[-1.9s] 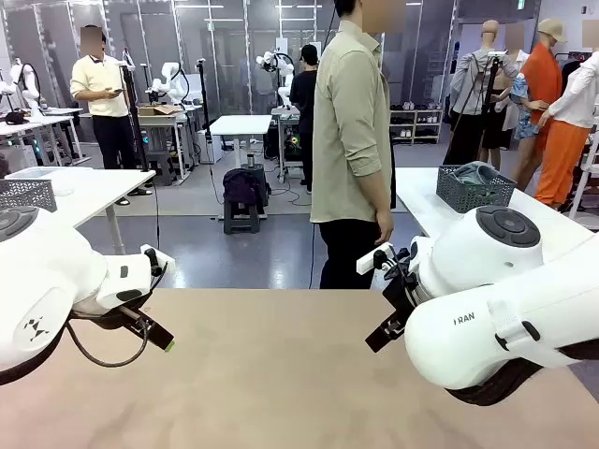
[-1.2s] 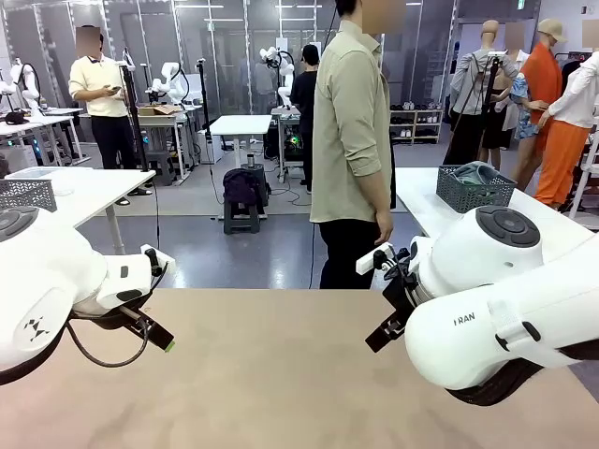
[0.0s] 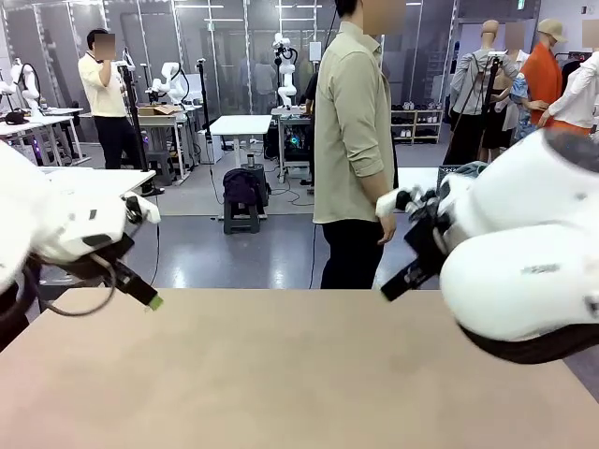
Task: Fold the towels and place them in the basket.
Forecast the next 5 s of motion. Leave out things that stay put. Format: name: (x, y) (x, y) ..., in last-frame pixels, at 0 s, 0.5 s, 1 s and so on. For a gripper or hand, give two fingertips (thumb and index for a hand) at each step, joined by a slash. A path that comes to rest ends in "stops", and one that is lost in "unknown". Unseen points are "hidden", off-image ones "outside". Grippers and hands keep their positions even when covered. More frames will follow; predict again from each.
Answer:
green towel: hidden hidden (474, 185) (474, 185) (474, 185) (474, 185) (474, 185) (474, 185) (474, 185) (474, 185) (462, 176)
dark gray perforated basket: (475, 190) (475, 190) (475, 190) (475, 190) (475, 190) (475, 190) (475, 190) (475, 190) (475, 190) (475, 190) (464, 177)
light gray towel: (479, 181) hidden (479, 181) (479, 181) (479, 181) (479, 181) (479, 181) (479, 181) (479, 181) (479, 181) (466, 173)
pile of green and gray towels: (475, 183) hidden (475, 183) (475, 183) (475, 183) (475, 183) (475, 183) (475, 183) (475, 183) (475, 183) (464, 174)
hand on the left: (392, 237)/(379, 244) (393, 237)/(380, 244) (393, 238)/(380, 245) (393, 237)/(380, 245) (393, 237)/(379, 244) (391, 234)/(378, 241) (381, 227)/(368, 235) (386, 221)/(373, 228) (416, 201)/(409, 208) (477, 180)/(481, 191) (480, 164)/(485, 174)
robot's left gripper: (157, 307)/(130, 286) (112, 251)/(88, 227) (52, 216)/(33, 191) (40, 219)/(22, 195) (41, 219)/(22, 195) outside outside outside outside outside outside
robot's right gripper: (419, 274)/(385, 297) (460, 220)/(418, 247) (490, 210)/(438, 233) (493, 208)/(440, 229) (494, 206)/(441, 228) (550, 139)/(497, 151) outside/(562, 51) outside/(583, 39) outside outside outside

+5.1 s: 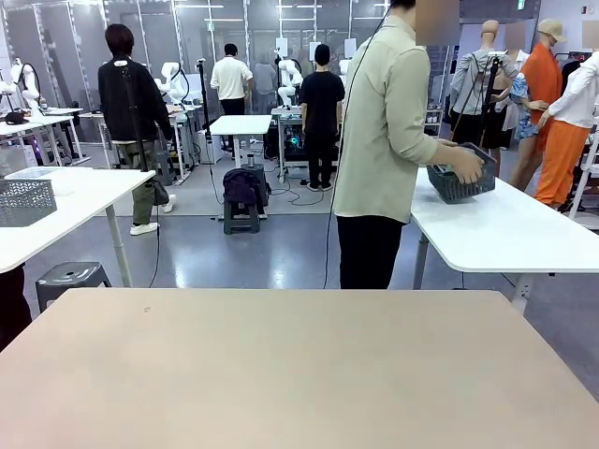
green towel: (460, 174) (462, 132) (443, 152) (427, 168) (427, 168) (427, 168) (427, 168) (427, 168) (426, 168) (425, 166) (425, 157)
dark gray perforated basket: (461, 174) (466, 126) (471, 110) (477, 109) (485, 169) (531, 209) (549, 225) stops
light gray towel: (463, 171) (465, 136) (453, 154) (444, 168) stops
pile of green and gray towels: (461, 172) (463, 136) (451, 159) (442, 178) stops
hand on the left: (478, 161)/(482, 170) (474, 121)/(484, 118) (479, 105)/(490, 100) (485, 101)/(495, 100) (492, 149)/(502, 168) (429, 222)/(423, 235) (363, 252)/(354, 260) (374, 250)/(364, 259) (393, 254)/(380, 264) (404, 264)/(388, 273) (415, 246)/(400, 255)
hand on the right: (451, 144)/(459, 145) (440, 113)/(447, 112) (444, 102)/(451, 100) (450, 101)/(458, 99) (465, 141)/(475, 145) (507, 179)/(524, 182) (511, 192)/(529, 189) (461, 191)/(465, 195) (435, 180)/(432, 189) (428, 162)/(426, 171) (425, 141)/(425, 146)

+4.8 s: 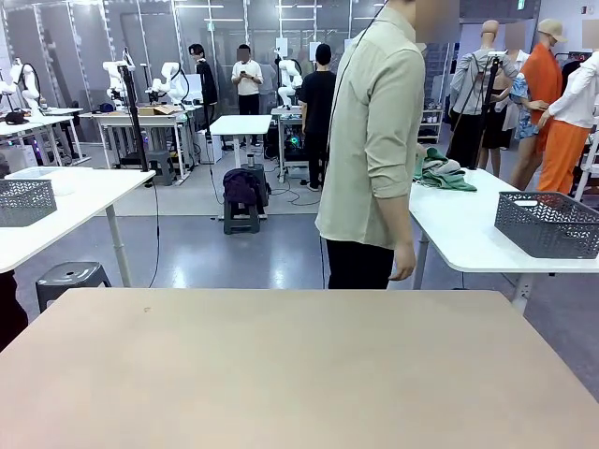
green towel: (425, 166) (425, 145) (426, 133) (401, 167) (340, 208) (301, 222) (323, 250) (322, 286) (307, 327) (291, 369) (291, 367)
hand on the left: (411, 269)/(393, 279) (421, 211)/(410, 221) (431, 158)/(426, 168) (416, 146)/(414, 156) (355, 164)/(352, 173) (304, 175)/(299, 183) (300, 208)/(296, 216) (281, 239)/(279, 250) (251, 268)/(253, 286) (222, 297)/(227, 321) (225, 297)/(230, 320)
hand on the right: (424, 152)/(422, 160) (426, 125)/(428, 126) (426, 107)/(433, 102) (408, 126)/(414, 130) (365, 157)/(366, 168) (338, 181)/(334, 192) (371, 208)/(372, 218) (378, 241)/(381, 250) (367, 278)/(372, 287) (356, 315)/(362, 324) (358, 321)/(367, 327)

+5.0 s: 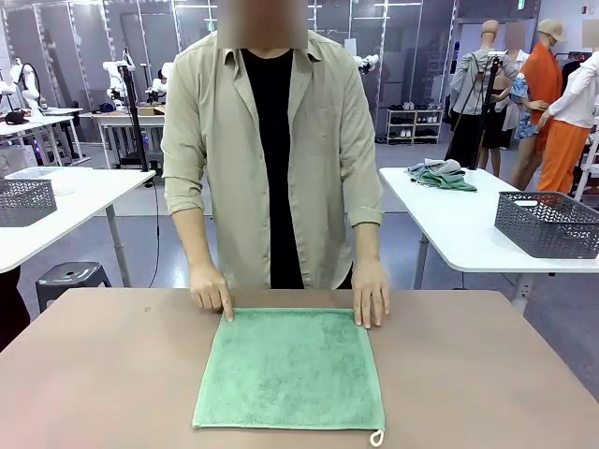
light gray towel: (440, 168) (440, 168) (440, 168) hidden hidden hidden (438, 128) hidden hidden (440, 162) (457, 154)
hand on the left: (225, 297)/(230, 320) (245, 272)/(255, 295) (340, 239)/(337, 250) (377, 230)/(372, 240) (400, 224)/(393, 235) outside outside (426, 122)/(436, 125) (442, 118)/(449, 124) (460, 114)/(464, 123) (473, 110)/(478, 118)
hand on the right: (358, 321)/(367, 327) (383, 267)/(397, 285) (376, 227)/(381, 238) outside outside outside (429, 103)/(434, 95) outside outside (435, 119)/(443, 117) (442, 113)/(450, 110)
robot's left gripper: outside outside outside (36, 276)/(81, 223) (50, 333)/(99, 269) (51, 334)/(99, 271) (63, 342)/(110, 280) (160, 423)/(188, 363) outside/(200, 407) outside/(208, 410) outside/(204, 406)
robot's right gripper: outside outside (525, 140)/(489, 169) (438, 258)/(434, 320) (415, 319)/(433, 392) (415, 319)/(434, 391) (410, 323)/(428, 394) (382, 371)/(390, 431) (372, 397)/outside (363, 396)/(369, 446) (364, 398)/(368, 447)

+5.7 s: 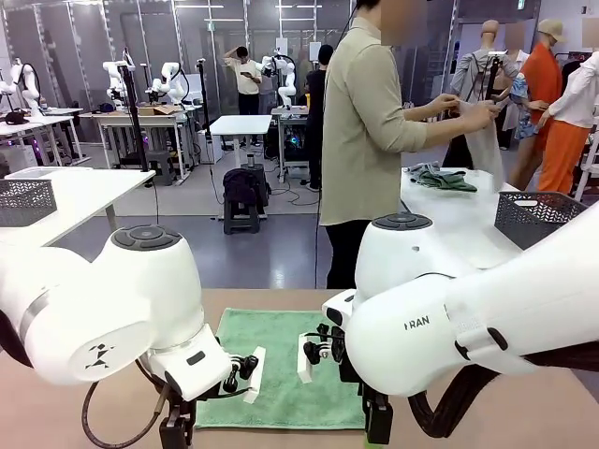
light gray towel: (481, 143) (459, 173) (436, 203) (437, 202) (437, 202) (439, 201) (442, 200) (443, 194) (445, 202) stops
hand on the left: (490, 105)/(498, 111) (460, 145)/(461, 155) (431, 185)/(425, 198) (448, 192)/(442, 205) (465, 199)/(459, 211) (475, 205)/(470, 216) (460, 205)/(456, 215) (443, 207)/(439, 217) (441, 211)/(436, 222) (438, 218)/(432, 228) (451, 211)/(446, 222)
hand on the right: (452, 104)/(460, 99) outside outside outside outside (420, 178)/(427, 184) (424, 176)/(430, 182) (432, 169)/(444, 173) (444, 195)/(456, 193) (444, 207)/(453, 206) outside
robot's left gripper: outside/(202, 405) outside/(208, 415) outside/(208, 412) outside/(205, 403) (192, 447)/(204, 403) (194, 445)/(204, 405) (197, 436)/(202, 417) (201, 420)/(201, 419) (201, 421)/(201, 418) (200, 421)/(202, 417) (201, 415)/(202, 410)
robot's right gripper: (364, 399)/(369, 447) (366, 404)/outside (370, 406)/outside (375, 409)/outside (372, 415)/outside (370, 414)/outside (371, 424)/(373, 444) (371, 427)/(371, 429) (371, 426)/(371, 429) (370, 426)/(371, 429) (369, 419)/(369, 422)

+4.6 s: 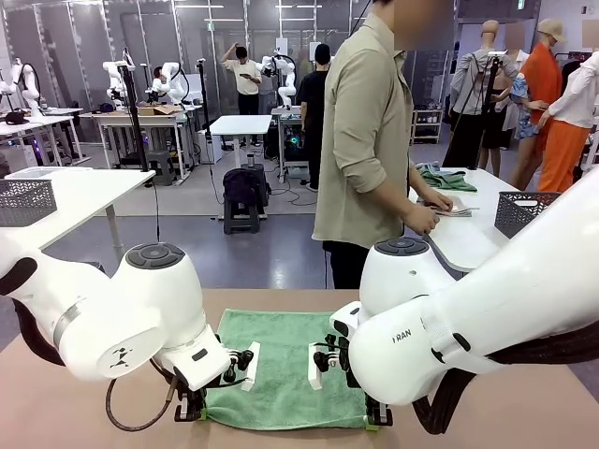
green towel: (289, 369) (288, 361) (286, 355) (285, 350) (285, 350) (283, 349) (283, 343) (284, 338) (285, 334) stops
light gray towel: (446, 206) (445, 206) (450, 205) (459, 208) (475, 220) hidden (483, 245) stops
hand on the left: (437, 219)/(431, 229) (455, 210)/(449, 220) (460, 204)/(454, 214) (465, 202)/(459, 212) (480, 210)/(474, 220) outside outside outside (413, 253)/(396, 260) (422, 257)/(403, 266) (421, 257)/(403, 266)
robot's left gripper: (200, 421)/(202, 417) (201, 407)/(202, 403) (188, 371)/(190, 367) (189, 371)/(190, 367) (190, 371)/(192, 367) (205, 343)/(206, 340) (209, 319)/(210, 317) (216, 317)/(217, 315) (220, 311)/(221, 309) (217, 315)/(217, 313) (216, 321)/(216, 313)
robot's right gripper: (370, 426)/(371, 429) (368, 411)/(369, 415) (365, 376)/(365, 380) (364, 372)/(365, 375) (363, 368)/(364, 371) (348, 332)/(348, 335) (346, 316)/(347, 318) (342, 304)/(343, 306) (342, 300)/(342, 302) (345, 300)/(345, 302) (345, 301)/(346, 310)

